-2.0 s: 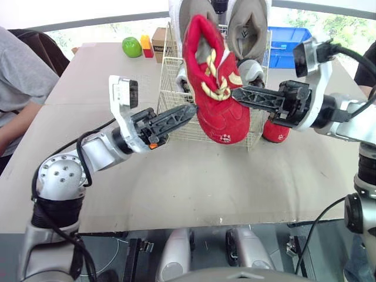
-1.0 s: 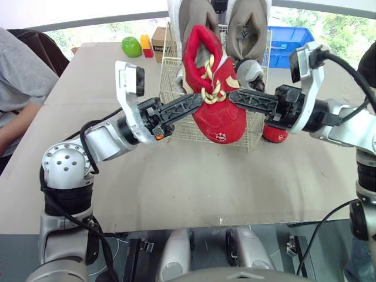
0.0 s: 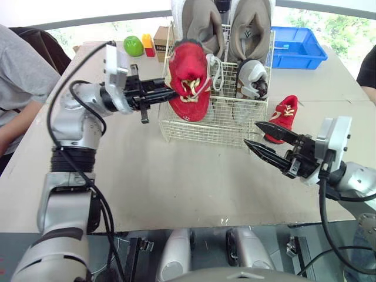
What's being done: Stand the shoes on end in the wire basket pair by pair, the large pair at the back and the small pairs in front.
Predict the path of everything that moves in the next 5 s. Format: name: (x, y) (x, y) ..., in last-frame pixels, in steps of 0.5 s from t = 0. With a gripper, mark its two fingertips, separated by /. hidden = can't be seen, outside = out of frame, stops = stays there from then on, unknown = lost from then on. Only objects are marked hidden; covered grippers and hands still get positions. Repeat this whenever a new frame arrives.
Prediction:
small red shoe with yellow laces: (189, 81) (186, 103) (193, 105) (194, 106) (195, 107) (175, 92) (176, 100) (176, 102) (175, 101) (171, 101) (168, 101)
small red shoe with yellow laces: (280, 120) (280, 120) (280, 120) (280, 120) (280, 120) (280, 120) (280, 120) (280, 120) (280, 120) (276, 112) (272, 104)
left gripper: (179, 94)/(175, 85) (176, 108)/(175, 99) (169, 104)/(167, 83) (193, 107)/(187, 82) (196, 103)/(194, 94) (164, 84)/(159, 80) (167, 94)/(163, 90) (172, 96)/(163, 92) (165, 88)/(147, 80) (182, 107)/(164, 95) (199, 126)/(182, 110)
right gripper: (244, 140)/(255, 123) (247, 142)/(259, 125) (247, 142)/(258, 126) (244, 145)/(254, 129) (244, 148)/(255, 132) (244, 150)/(253, 134) (244, 150)/(253, 134) (244, 150)/(254, 135) (270, 136)/(294, 118) (272, 124)/(290, 110) (273, 112)/(287, 102)

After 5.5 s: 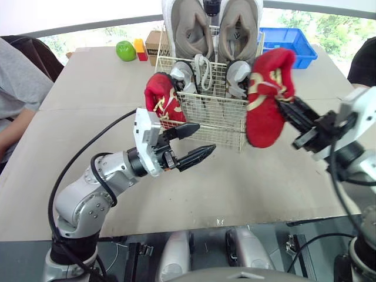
small red shoe with yellow laces: (269, 96) (247, 108) (229, 115) (219, 114) (219, 111) (228, 105) (237, 99) (240, 103) (241, 109) (243, 115) (236, 115)
left gripper: (216, 146)/(200, 125) (196, 151)/(180, 129) (182, 160)/(167, 136) (178, 170)/(165, 146) (179, 172)/(167, 149) (180, 171)/(166, 147) (180, 170)/(166, 145) (181, 169)/(167, 145) (182, 169)/(169, 145) stops
right gripper: (275, 100)/(284, 94) (251, 119)/(257, 112) (233, 133)/(249, 125) (220, 131)/(252, 115) (215, 119)/(242, 99) (231, 112)/(248, 99) (247, 105)/(255, 100) (249, 112)/(254, 109) (248, 123)/(252, 121) (247, 135)/(250, 133) (241, 133)/(245, 131)

